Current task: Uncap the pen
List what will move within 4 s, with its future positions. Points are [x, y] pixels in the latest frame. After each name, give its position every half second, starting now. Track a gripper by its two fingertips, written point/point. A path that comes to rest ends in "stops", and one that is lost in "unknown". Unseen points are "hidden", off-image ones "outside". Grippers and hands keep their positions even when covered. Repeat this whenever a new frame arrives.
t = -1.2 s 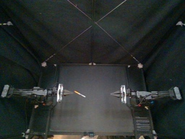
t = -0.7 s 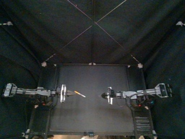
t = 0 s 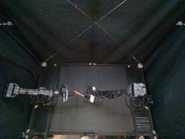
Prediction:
left gripper: [75, 93]/[75, 94] [74, 93]/[74, 94] [75, 93]/[75, 94] [75, 92]/[75, 95] [75, 90]/[74, 97] [75, 89]/[74, 98] [74, 89]/[74, 97] [74, 91]/[74, 96] [75, 92]/[74, 94]
right gripper: [86, 95]/[85, 98] [84, 94]/[82, 97] [83, 94]/[83, 96] [84, 94]/[84, 96] [84, 94]/[84, 96] [85, 93]/[85, 95] [85, 93]/[85, 94] [86, 93]/[86, 94] [87, 93]/[87, 94]

